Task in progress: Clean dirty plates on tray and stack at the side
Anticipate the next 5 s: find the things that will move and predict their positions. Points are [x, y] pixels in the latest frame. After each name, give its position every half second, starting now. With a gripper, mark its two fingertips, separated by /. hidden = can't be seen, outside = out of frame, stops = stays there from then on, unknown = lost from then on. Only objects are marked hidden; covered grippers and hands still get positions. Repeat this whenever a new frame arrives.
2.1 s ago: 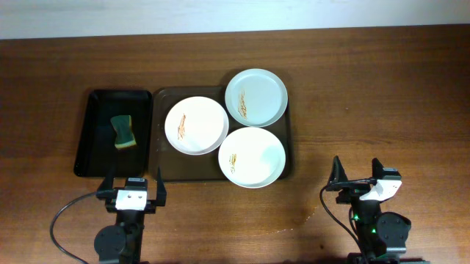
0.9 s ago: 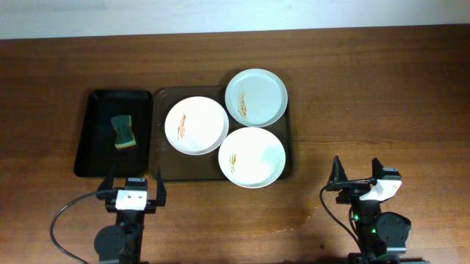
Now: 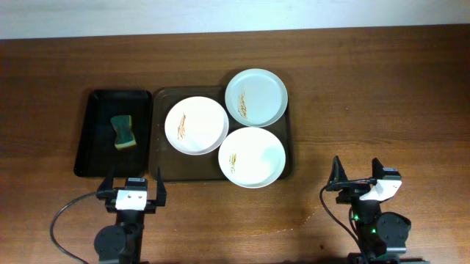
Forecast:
pale pink plate: [196, 125] [196, 125] [196, 125] [196, 125] [196, 125] [196, 125] [193, 125] [182, 124] [181, 122] [184, 120] [184, 119]
green and yellow sponge: [123, 132] [123, 132] [123, 132] [123, 132] [123, 132] [123, 132] [123, 132] [123, 132] [124, 132] [125, 133] [126, 118]
robot's left gripper: [116, 166]/[157, 168] [110, 164]/[153, 164] [88, 123]/[138, 125] [123, 49]/[161, 63] [129, 71]/[164, 77] [95, 100]/[128, 89] [98, 103]/[130, 93] [100, 111]/[132, 100] [114, 127]/[137, 116] [126, 134]/[126, 134] [127, 116]/[127, 116]
robot's right gripper: [336, 157]/[372, 159] [331, 155]/[368, 149] [331, 87]/[369, 81] [320, 74]/[353, 76] [241, 85]/[268, 83] [214, 114]/[231, 112] [216, 125]/[229, 125] [207, 117]/[212, 118] [213, 119]/[213, 119] stops

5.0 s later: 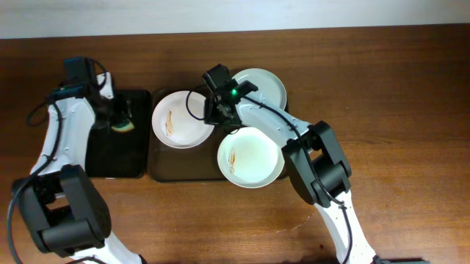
pale pink plate: [184, 120] [186, 118] [185, 118] [185, 117] [185, 117] [187, 114] [193, 105] [199, 96] [230, 94] [297, 105] [335, 111]
green and yellow sponge: [122, 119] [170, 115] [174, 122] [172, 115] [181, 106] [180, 107] [154, 105] [128, 104] [112, 102] stops
robot's left gripper: [123, 116]/[123, 116] [173, 112]/[173, 112] [174, 105]/[174, 105] [191, 120]/[191, 120] [172, 126]/[172, 126] [179, 110]/[179, 110] [117, 110]/[117, 110] [115, 101]/[115, 101] stops
robot's right gripper: [212, 118]/[213, 118] [215, 118]/[215, 118] [215, 117]/[215, 118] [214, 117]/[215, 118] [215, 117]/[215, 117] [215, 117]/[215, 117] [225, 100]/[226, 99] [216, 84]/[217, 84] [209, 98]/[209, 98] [345, 80]/[345, 80] [355, 125]/[364, 130]

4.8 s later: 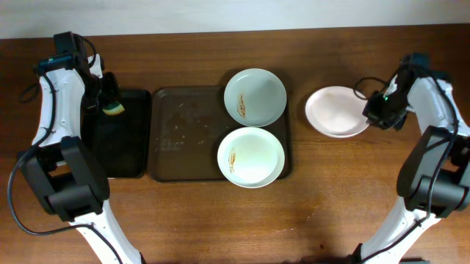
greenish white plate: [251, 157] [251, 157] [223, 148] [200, 140] [194, 134] [189, 129] stops
green and yellow sponge: [112, 101] [112, 101] [112, 101] [116, 100] [136, 96] [155, 97] [168, 116] [181, 118] [187, 123] [184, 127] [178, 122]
robot's left gripper: [115, 100]/[115, 100] [115, 99]/[115, 99] [115, 99]/[115, 99] [115, 99]/[115, 99] [144, 92]/[144, 92] [156, 92]/[156, 92] [177, 117]/[177, 117] [194, 125]/[194, 125] [169, 133]/[169, 133] [181, 119]/[181, 119] [198, 123]/[198, 123]
robot's right gripper: [368, 121]/[368, 121] [304, 102]/[315, 106] [276, 156]/[287, 158] [224, 126]/[225, 126] [224, 132]/[226, 132] [217, 126]/[218, 126] stops

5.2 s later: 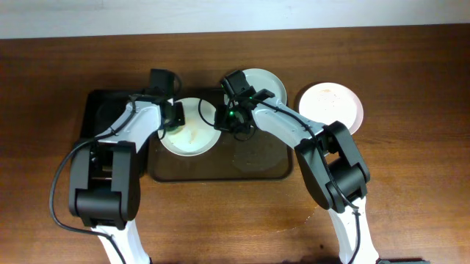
greenish white plate: [189, 127] [189, 127] [189, 126] [197, 122] [214, 108] [253, 94] [336, 92] [333, 105] [332, 110] stops
pale blue plate: [256, 98] [256, 98] [256, 98] [256, 98] [256, 98] [256, 98] [256, 98] [256, 98] [256, 98] [225, 122] [213, 134]
green and yellow sponge: [175, 120] [174, 117] [188, 119] [156, 77] [136, 79] [135, 80] [134, 81] [142, 76] [145, 74] [147, 76] [147, 78]
robot's left gripper: [171, 122]/[171, 122] [183, 115]/[183, 115] [192, 121]/[192, 121] [152, 65]/[152, 65] [138, 78]/[138, 78] [138, 81]/[138, 81] [137, 81]/[137, 81] [141, 76]/[141, 76] [147, 74]/[147, 74] stops
robot's right gripper: [218, 126]/[218, 126] [218, 126]/[218, 126] [218, 126]/[218, 126] [223, 127]/[223, 127] [244, 93]/[244, 93] [244, 96]/[244, 96] [368, 102]/[368, 102] [332, 94]/[352, 104] [273, 106]/[286, 113] [254, 130]/[254, 130] [228, 119]/[241, 116]

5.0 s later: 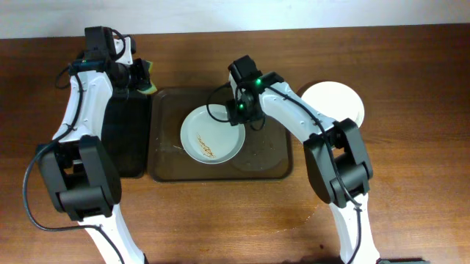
pale blue plate: [213, 134] [206, 127] [199, 120] [195, 116] [195, 116] [195, 116] [194, 116] [194, 115] [194, 115] [197, 117] [207, 116]
green and yellow sponge: [147, 78] [159, 89] [171, 100] [177, 108] [175, 112] [177, 114] [180, 112] [186, 101] [196, 113] [176, 90] [160, 73]
robot's left gripper: [148, 77]/[148, 77] [149, 81]/[149, 81] [178, 90]/[178, 90] [183, 112]/[183, 112] [184, 104]/[184, 104] [202, 117]/[202, 117] [191, 127]/[191, 127] [175, 110]/[175, 110] [194, 105]/[194, 105] [200, 122]/[200, 122] [162, 78]/[162, 78]
robot's right gripper: [228, 119]/[241, 116] [224, 117]/[230, 118] [223, 118]/[223, 118] [223, 119]/[224, 119] [223, 119]/[223, 119] [223, 118]/[223, 118] [223, 118]/[223, 118] [222, 118]/[222, 118] [222, 118]/[222, 118] [222, 118]/[222, 118] [240, 116]/[240, 117]

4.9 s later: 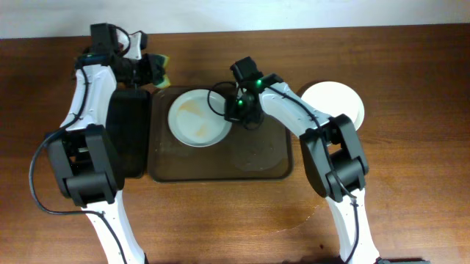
pale blue plate: [200, 118] [238, 110] [237, 89] [306, 89] [332, 103] [336, 117] [339, 120] stops
green and yellow sponge: [161, 71] [156, 81] [156, 83] [144, 98] [130, 113] [123, 124] stops
robot's left gripper: [165, 72]/[165, 72] [159, 81]/[159, 81] [158, 83]/[158, 83] [153, 86]/[153, 86] [128, 119]/[128, 119] [101, 124]/[136, 119] [89, 82]/[127, 74] stops
robot's right gripper: [229, 119]/[229, 119] [265, 96]/[265, 95] [253, 88]/[254, 88] [331, 89]/[331, 89] [356, 122]/[357, 123] [336, 107]/[365, 123] [365, 84]/[406, 101] [397, 119]/[451, 132] [348, 151]/[389, 153] [343, 157]/[382, 159] [343, 157]/[382, 159]

